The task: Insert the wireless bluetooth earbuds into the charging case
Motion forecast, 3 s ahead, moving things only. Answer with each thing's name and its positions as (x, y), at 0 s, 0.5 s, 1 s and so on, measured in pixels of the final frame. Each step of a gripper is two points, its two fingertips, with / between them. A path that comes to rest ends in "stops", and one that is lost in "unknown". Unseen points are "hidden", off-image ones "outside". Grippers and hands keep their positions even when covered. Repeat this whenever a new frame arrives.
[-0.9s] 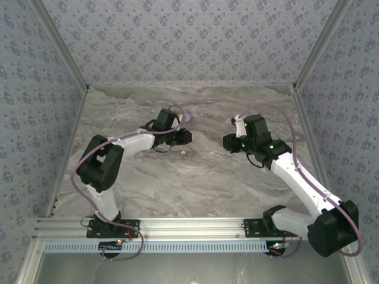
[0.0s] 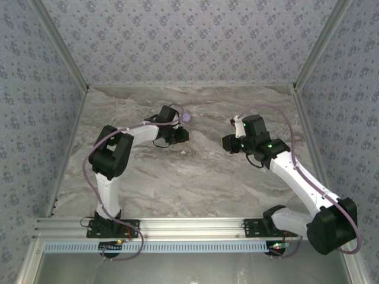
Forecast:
robot's left gripper: (184, 140)/(188, 139) (169, 140)/(182, 139) (143, 137)/(158, 137) (115, 141)/(132, 140) (114, 139)/(130, 139) (116, 138)/(132, 139) (110, 135)/(129, 134)
robot's right gripper: (224, 141)/(228, 141) (233, 139)/(240, 139) (256, 140)/(266, 142) (258, 138)/(270, 140) (255, 136)/(267, 137) (254, 134)/(267, 135) (251, 135)/(271, 135)

